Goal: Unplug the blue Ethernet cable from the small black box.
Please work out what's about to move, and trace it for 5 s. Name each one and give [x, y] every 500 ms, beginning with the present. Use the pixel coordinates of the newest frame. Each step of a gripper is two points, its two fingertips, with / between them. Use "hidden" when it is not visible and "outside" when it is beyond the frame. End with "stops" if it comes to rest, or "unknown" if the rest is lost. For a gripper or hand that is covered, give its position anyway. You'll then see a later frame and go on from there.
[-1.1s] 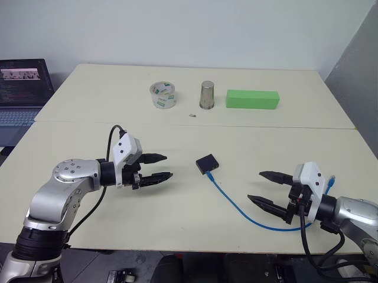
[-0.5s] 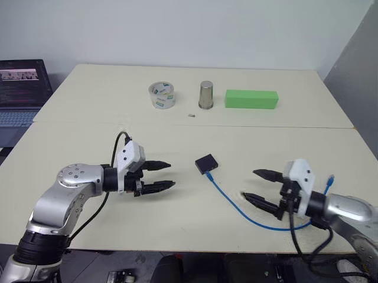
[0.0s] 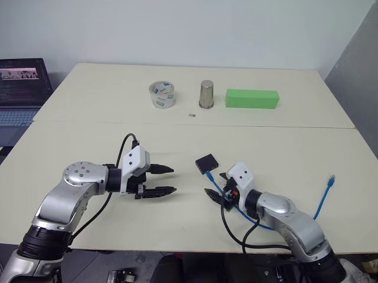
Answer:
small black box: [207, 164] [206, 163] [206, 157] [197, 160] [195, 161] [197, 163] [202, 169] [203, 169] [203, 170] [200, 173] [195, 169]
blue Ethernet cable: [270, 228] [272, 227] [282, 216] [283, 203] [283, 201] [285, 204] [287, 209] [288, 210] [288, 212] [288, 211] [294, 200]
left gripper: [174, 170]/[177, 189] [173, 169]/[176, 188] [182, 164]/[186, 178] [194, 162]/[196, 171] [198, 162]/[198, 168] [200, 165]/[201, 170] [204, 169]/[204, 175] [206, 170]/[205, 176] [205, 171]/[204, 177] [202, 173]/[201, 179] [198, 169]/[197, 174]
right gripper: [219, 174]/[204, 189] [213, 172]/[209, 176] [218, 162]/[216, 166] [212, 162]/[212, 167] [209, 162]/[209, 169] [210, 165]/[210, 178] [217, 163]/[213, 179] [214, 170]/[211, 182] [215, 175]/[214, 179] [222, 169]/[221, 174] [248, 138]/[244, 141]

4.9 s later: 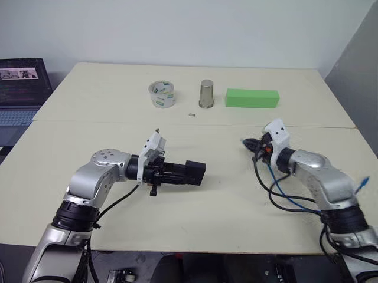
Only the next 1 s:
small black box: [195, 173] [196, 150] [168, 133]
left gripper: [198, 174]/[196, 179] [198, 150]/[200, 155] [168, 131]/[172, 134]
right gripper: [245, 140]/[243, 143] [262, 129]/[248, 136] [224, 149]/[216, 167]

